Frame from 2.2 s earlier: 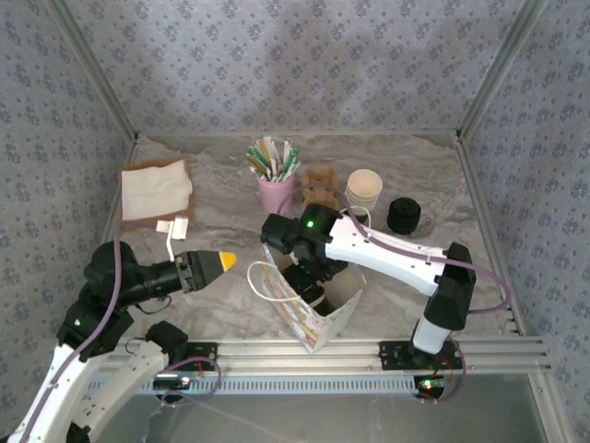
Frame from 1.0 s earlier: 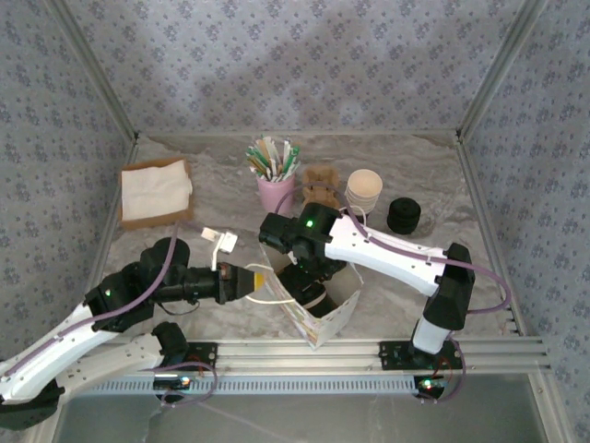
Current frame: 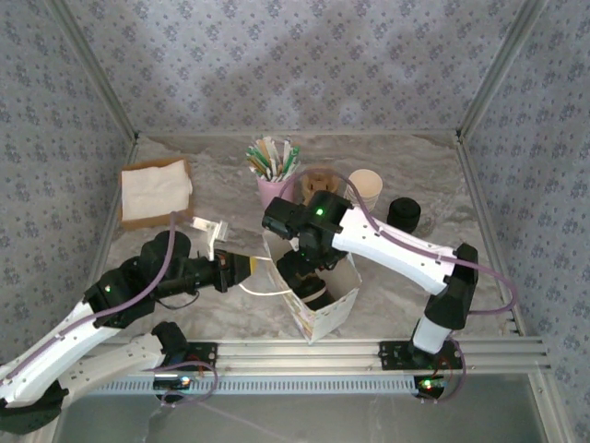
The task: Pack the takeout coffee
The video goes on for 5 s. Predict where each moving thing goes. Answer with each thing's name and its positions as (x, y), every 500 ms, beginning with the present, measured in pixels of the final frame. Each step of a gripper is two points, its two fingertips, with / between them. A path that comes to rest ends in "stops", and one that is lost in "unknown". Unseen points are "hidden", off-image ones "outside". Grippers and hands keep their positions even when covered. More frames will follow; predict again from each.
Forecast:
robot's left gripper: (254, 260)/(257, 261) (254, 260)/(257, 261) (254, 259)/(257, 260) (254, 260)/(257, 261) (250, 259)/(259, 262) (239, 256)/(260, 263) (210, 247)/(233, 254) (156, 245)/(189, 242) (159, 240)/(198, 233) (178, 226)/(200, 212) (197, 193)/(212, 182)
robot's right gripper: (295, 281)/(326, 261) (296, 278)/(328, 258) (296, 276)/(329, 256) (298, 273)/(332, 253) (301, 266)/(334, 248) (313, 262)/(341, 243) (355, 244)/(380, 228) (409, 219)/(438, 218) (413, 216)/(442, 222) (407, 205)/(422, 213) (384, 175)/(394, 181)

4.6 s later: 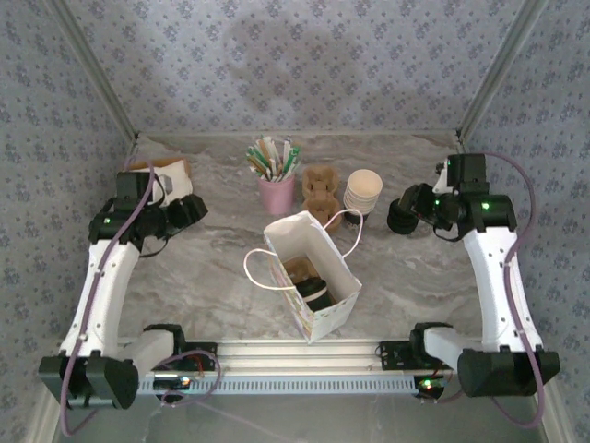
robot's left gripper: (184, 222)/(203, 210) (202, 187)/(217, 176) (229, 179)/(241, 173) stops
robot's right gripper: (405, 202)/(419, 210) (374, 165)/(385, 171) (316, 145)/(326, 146) (294, 145)/(301, 144) (286, 154)/(293, 153) (287, 158)/(296, 156) (290, 156)/(299, 154) (291, 156)/(296, 155) stops

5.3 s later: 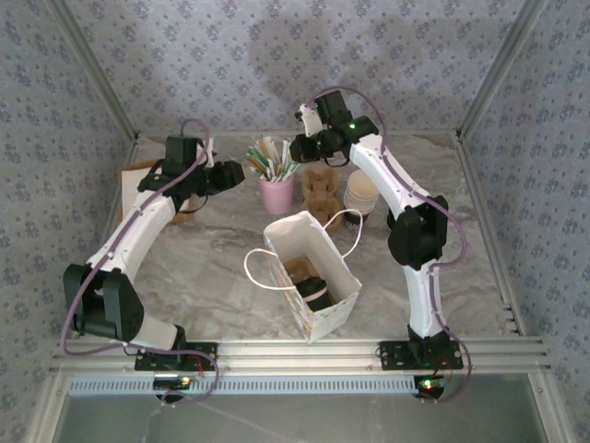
green wrapped straw: (286, 168) (286, 166) (289, 155) (301, 153) (317, 191) (328, 226) (324, 244) (322, 254) stops
robot's left gripper: (234, 179)/(243, 174) (230, 178)/(239, 174) (220, 178)/(230, 174) (209, 183)/(219, 178) (199, 192)/(210, 187) (195, 198)/(207, 193) (190, 200)/(201, 193) (172, 199)/(183, 190) (156, 191)/(173, 179) (153, 193)/(172, 180) (160, 199)/(177, 189)
robot's right gripper: (291, 155)/(292, 155) (293, 151)/(293, 151) (304, 130)/(304, 129) (325, 129)/(326, 129) (356, 177)/(357, 177) (347, 205)/(348, 204) (324, 217)/(324, 217) (315, 228)/(324, 224) (303, 218)/(331, 206) (330, 186)/(360, 181) (356, 164)/(383, 172)

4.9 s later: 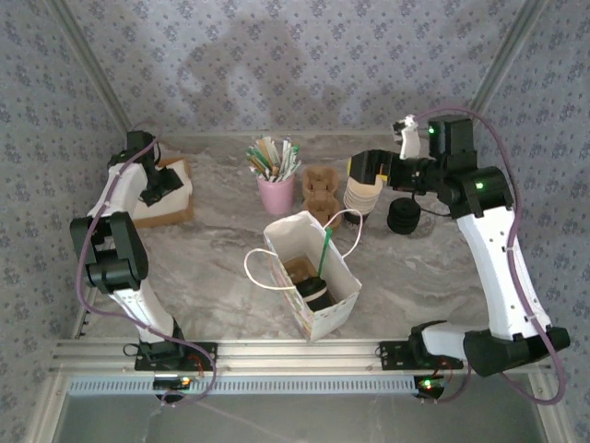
robot's left gripper: (158, 198)/(175, 187) (173, 209)/(189, 200) (161, 198)/(178, 187) (148, 193)/(158, 187) (151, 196)/(160, 191) (156, 195)/(165, 190) (160, 195)/(165, 192) (161, 194)/(163, 192) stops
robot's right gripper: (349, 167)/(376, 173) (374, 162)/(397, 176) (375, 163)/(396, 178) (373, 175)/(395, 191) (366, 176)/(390, 190) (363, 176)/(386, 190) (358, 177)/(382, 190) (357, 178)/(380, 190) stops

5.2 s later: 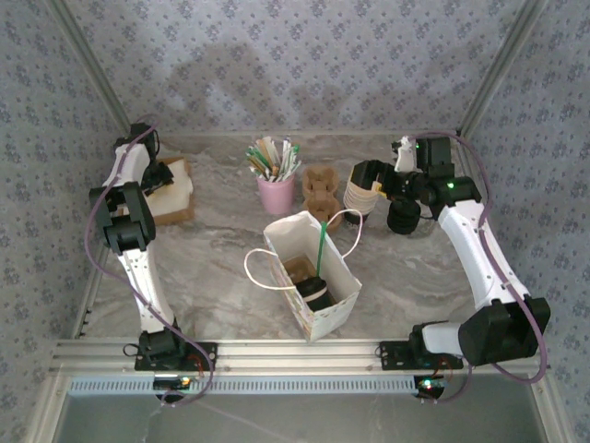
white napkin: (156, 188) (156, 188) (156, 188) (156, 188) (156, 188) (156, 188) (154, 186) (149, 178) (148, 174) (152, 182) (155, 187)
robot's left gripper: (154, 193)/(165, 187) (156, 193)/(164, 190) (160, 194)/(162, 193) (160, 191)/(160, 191) (155, 184)/(155, 184) (155, 184)/(155, 184) (153, 185)/(153, 185) (143, 172)/(143, 172) (141, 162)/(141, 162) (151, 184)/(153, 183) (152, 183)/(152, 183)
robot's right gripper: (351, 177)/(376, 189) (351, 176)/(375, 188) (351, 177)/(375, 188) (350, 177)/(374, 188) (349, 178)/(373, 189) (348, 178)/(372, 189) (347, 178)/(371, 189) (346, 178)/(371, 189) (337, 174)/(360, 181) (332, 178)/(354, 184) (327, 182)/(350, 187)

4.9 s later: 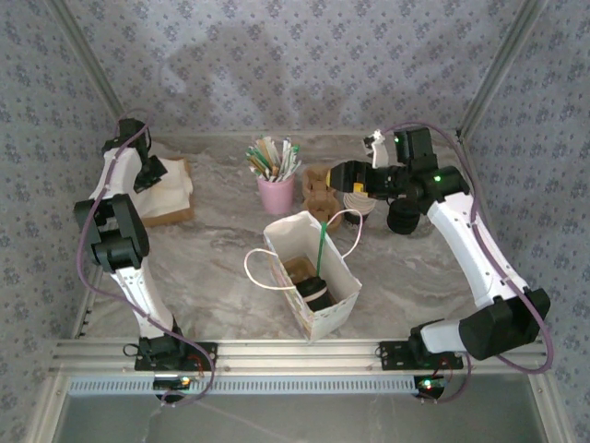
white napkin: (155, 187) (155, 187) (156, 176) (200, 147) (237, 144) (248, 153) (253, 153) (269, 142) (271, 141) (268, 144) (266, 155)
robot's left gripper: (152, 183)/(152, 183) (150, 179)/(150, 179) (155, 160)/(155, 160) (190, 139)/(190, 139) (227, 135)/(227, 135) (247, 139)/(247, 139) (252, 144)/(253, 144) (226, 149)/(254, 152) (220, 165)/(236, 146) (247, 148)/(245, 123) (254, 147)/(252, 122)
robot's right gripper: (328, 181)/(350, 186) (318, 174)/(342, 179) (285, 154)/(308, 157) (254, 137)/(272, 140) (244, 110)/(261, 122) (236, 113)/(254, 131) (241, 124)/(243, 126) (261, 117)/(261, 117) (271, 116)/(272, 117) (263, 124)/(264, 124) (256, 137)/(256, 137)

